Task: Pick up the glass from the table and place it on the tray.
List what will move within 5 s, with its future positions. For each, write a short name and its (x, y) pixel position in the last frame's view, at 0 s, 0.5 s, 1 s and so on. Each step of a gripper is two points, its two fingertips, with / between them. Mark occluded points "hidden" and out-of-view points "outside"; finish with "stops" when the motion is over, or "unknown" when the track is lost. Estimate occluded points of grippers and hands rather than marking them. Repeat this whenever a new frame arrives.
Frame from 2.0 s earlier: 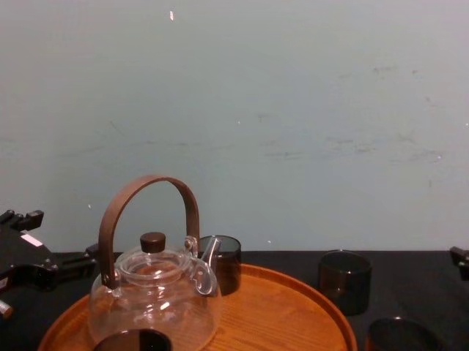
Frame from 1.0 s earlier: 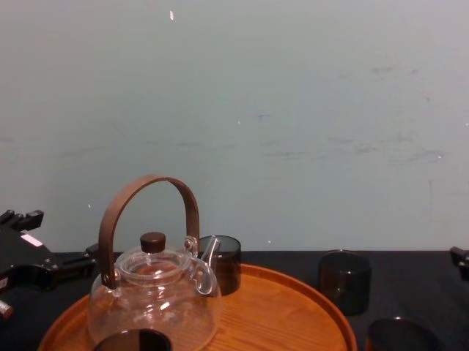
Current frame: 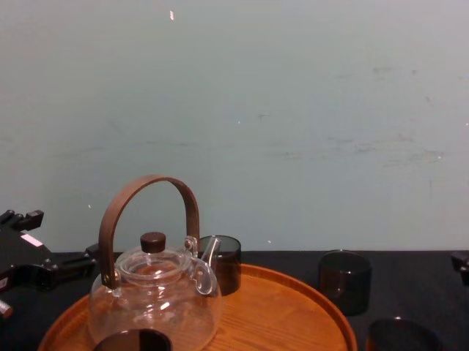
right gripper: (454, 260)/(468, 248) (459, 287)/(468, 269) outside outside (420, 350)/(450, 331) (388, 350)/(423, 344) (381, 350)/(418, 342) (377, 350)/(419, 339) (372, 350)/(408, 332) stops

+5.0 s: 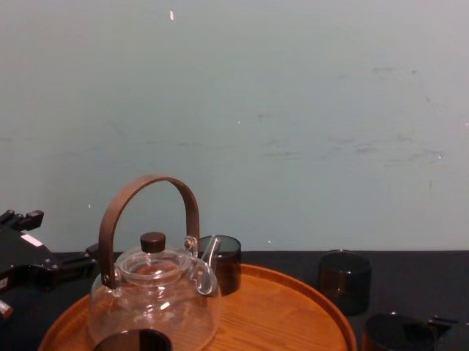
smoky gray glass: (399, 337) (397, 316) (395, 295) (376, 274) (334, 267) (299, 268) (281, 278) (277, 290) (276, 299) (273, 314) (273, 314)
right gripper: (371, 350)/(406, 331) (370, 327)/(405, 303) (369, 303)/(404, 275) (350, 279)/(386, 250) (308, 272)/(346, 243) (274, 275)/(312, 245) (256, 285)/(293, 254) (252, 297)/(289, 266) (251, 304)/(289, 271) (254, 304)/(294, 269) (269, 300)/(308, 266)

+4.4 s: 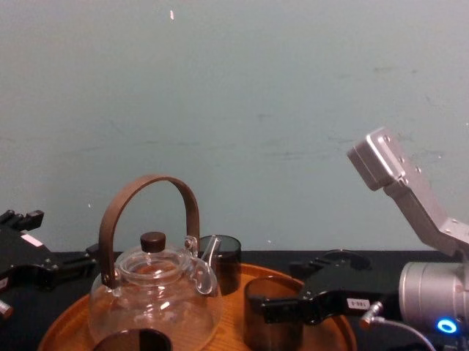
right gripper: (251, 304)/(292, 269) (266, 301)/(305, 266) (281, 297)/(319, 263) (300, 295)/(340, 262) (344, 303)/(380, 268) (369, 291)/(406, 263) (363, 284)/(401, 261) (342, 281)/(381, 261) (331, 280)/(369, 260) (335, 276)/(373, 256) (346, 274)/(385, 255)

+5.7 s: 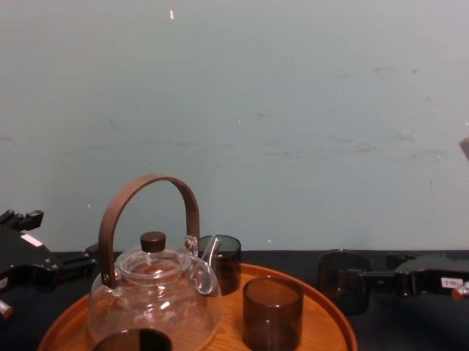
smoky gray glass: (344, 282) (344, 282) (344, 282) (344, 282) (344, 282) (343, 281) (343, 281) (349, 278) (371, 274) (388, 285) (384, 309)
right gripper: (346, 279)/(388, 261) (339, 277)/(379, 261) (332, 276)/(371, 261) (325, 275)/(362, 260) (320, 274)/(353, 260) (319, 274)/(350, 259) (319, 274)/(350, 259) (326, 271)/(358, 256) (347, 267)/(382, 250) (363, 279)/(397, 257) (358, 303)/(389, 275)

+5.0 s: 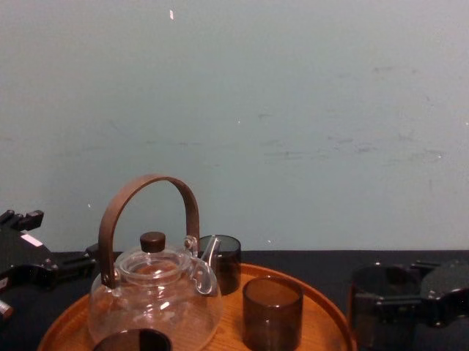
smoky gray glass: (384, 309) (341, 315) (307, 320) (286, 323) (267, 328) (261, 331) (254, 337) (255, 339) stops
right gripper: (358, 303)/(389, 275) (314, 317)/(346, 282) (279, 326)/(311, 288) (258, 331)/(289, 292) (240, 337)/(271, 296) (233, 339)/(265, 301) (225, 349)/(258, 312) (226, 350)/(259, 315) (227, 350)/(261, 319) (227, 350)/(263, 318) (249, 350)/(286, 321)

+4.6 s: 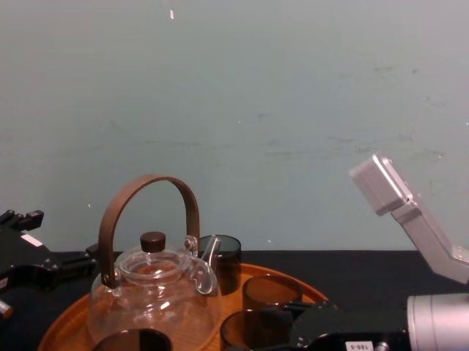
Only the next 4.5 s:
right gripper: (226, 350)/(264, 317) (255, 350)/(291, 322) (284, 350)/(318, 326) (317, 317)/(355, 297) (351, 276)/(393, 261) (386, 234)/(431, 224) (399, 236)/(447, 226) (402, 247)/(451, 236) stops

